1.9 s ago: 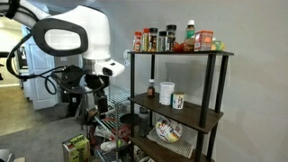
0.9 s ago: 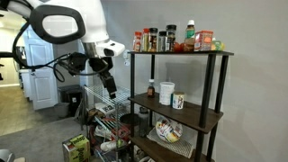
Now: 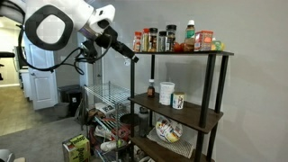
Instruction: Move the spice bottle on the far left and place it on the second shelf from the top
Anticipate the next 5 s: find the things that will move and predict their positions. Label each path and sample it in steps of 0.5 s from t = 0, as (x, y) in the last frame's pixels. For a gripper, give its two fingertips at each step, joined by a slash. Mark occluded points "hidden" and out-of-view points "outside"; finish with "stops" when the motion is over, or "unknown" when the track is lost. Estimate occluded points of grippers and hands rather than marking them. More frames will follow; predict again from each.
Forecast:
gripper: (137, 61)/(127, 56) (137, 59)/(128, 54) (137, 59)/(127, 54) (133, 49)/(124, 46) (125, 38)/(115, 38) (119, 32)/(109, 34) (121, 31)/(111, 33) (125, 32)/(116, 35) (124, 35)/(115, 37) (125, 35)/(115, 37) (129, 32)/(119, 34)

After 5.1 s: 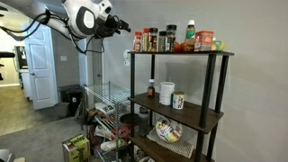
gripper: (130, 31)/(120, 33) (132, 32)/(123, 34) (135, 36)/(126, 37) (139, 35)/(131, 35) (144, 36)/(136, 36) (145, 35)/(138, 35) (145, 33)/(138, 34) (140, 33)/(133, 34) (139, 34)/(132, 35) (139, 35)/(133, 36) (139, 36)/(134, 36)

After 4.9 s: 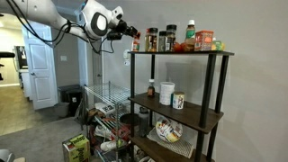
orange-capped spice bottle: (136, 42) (135, 41) (132, 38) (131, 41) (129, 44) (127, 49) (126, 58) (129, 65) (129, 67) (130, 67) (131, 68)
gripper: (139, 36)/(134, 36) (138, 34)/(133, 35) (134, 32)/(129, 33) (133, 34)/(128, 35) (133, 37)/(127, 38) (131, 42)/(126, 41) (131, 52)/(125, 51) (134, 60)/(129, 58) (134, 61)/(129, 59) (134, 61)/(129, 59) (133, 64)/(128, 61)

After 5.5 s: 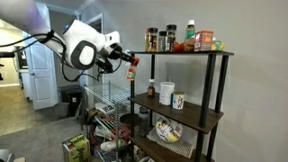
orange-capped spice bottle: (132, 69) (135, 69) (135, 74) (133, 80) (134, 80) (136, 79) (137, 79) (136, 78) (136, 77) (139, 80) (145, 85)
gripper: (136, 64)/(131, 61) (139, 64)/(134, 61) (139, 69)/(134, 67) (136, 77)/(131, 74) (136, 81)/(132, 79) (140, 74)/(136, 72) (141, 74)/(137, 72) (141, 74)/(137, 72) (139, 75)/(135, 73) (138, 69)/(135, 67) (148, 81)/(145, 78)

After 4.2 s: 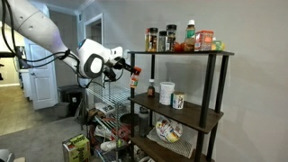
orange-capped spice bottle: (135, 77) (142, 82) (147, 84) (149, 84) (151, 86) (153, 87) (153, 87) (151, 89) (150, 91) stops
gripper: (138, 73)/(134, 71) (141, 72)/(137, 69) (150, 82)/(147, 79) (151, 80)/(148, 77) (153, 83)/(150, 80) (156, 83)/(152, 80) (155, 84)/(152, 81) (152, 85)/(149, 82) (152, 89)/(149, 86) stops

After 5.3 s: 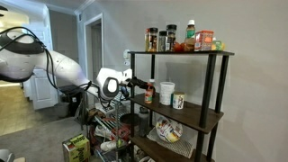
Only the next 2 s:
gripper: (152, 88)/(147, 84) (150, 88)/(145, 84) (144, 87)/(139, 83) (138, 87)/(134, 82) (130, 88)/(127, 82)

